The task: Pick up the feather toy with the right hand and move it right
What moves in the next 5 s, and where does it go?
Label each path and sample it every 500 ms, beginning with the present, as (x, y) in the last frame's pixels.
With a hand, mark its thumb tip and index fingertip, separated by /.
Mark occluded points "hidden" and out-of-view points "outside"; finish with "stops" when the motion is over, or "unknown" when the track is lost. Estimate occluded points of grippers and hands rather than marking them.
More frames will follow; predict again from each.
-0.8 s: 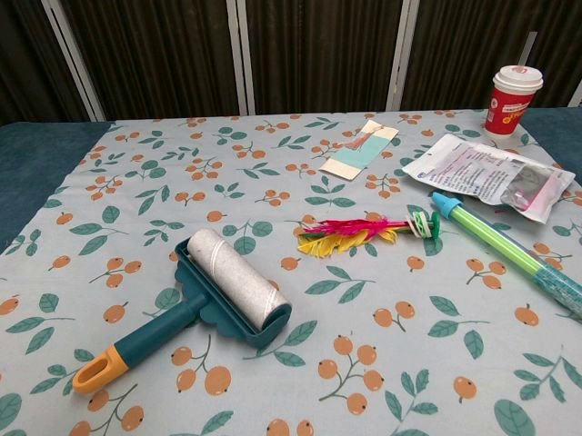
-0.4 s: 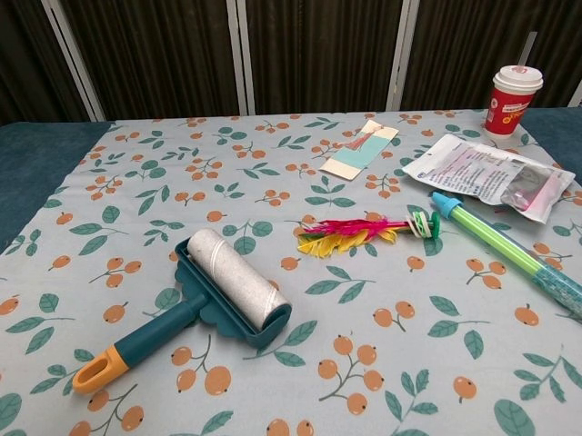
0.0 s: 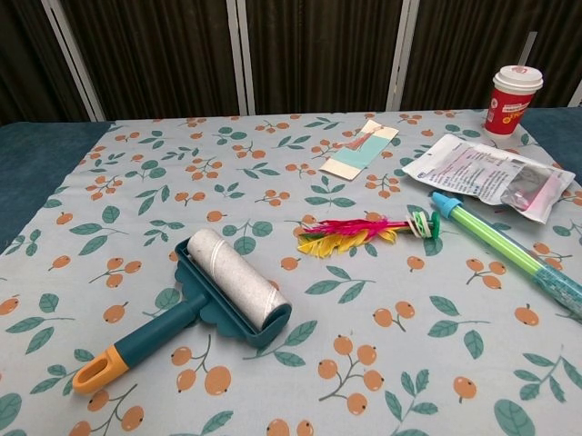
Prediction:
colorful feather shuttlecock toy: (366, 233) (366, 233) (366, 233) (366, 233) (366, 233) (366, 233) (362, 231) (356, 215) (353, 178) (374, 145) (395, 141)
right robot hand: outside (472, 199)/(449, 153) (401, 220)/(390, 188) (344, 232)/(340, 207) (317, 236)/(317, 217) (315, 236)/(318, 227) (309, 231)/(313, 226) (309, 199)/(313, 195) (338, 139)/(340, 133) (385, 100)/(388, 92) (411, 97)/(415, 89)

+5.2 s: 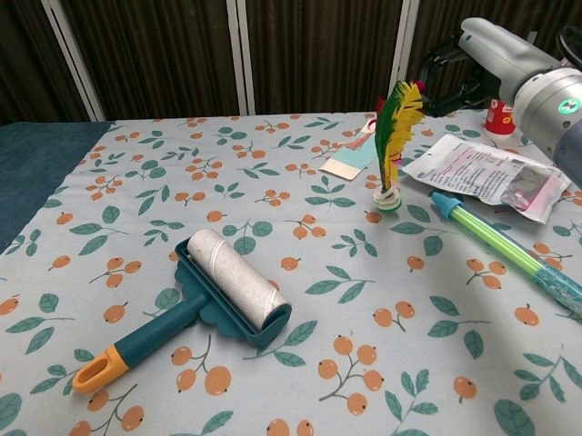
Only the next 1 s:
colorful feather shuttlecock toy: (395, 143) (411, 152) (427, 151)
right robot hand: (418, 99)/(422, 90) (428, 117)/(435, 106) (452, 115)/(440, 67)

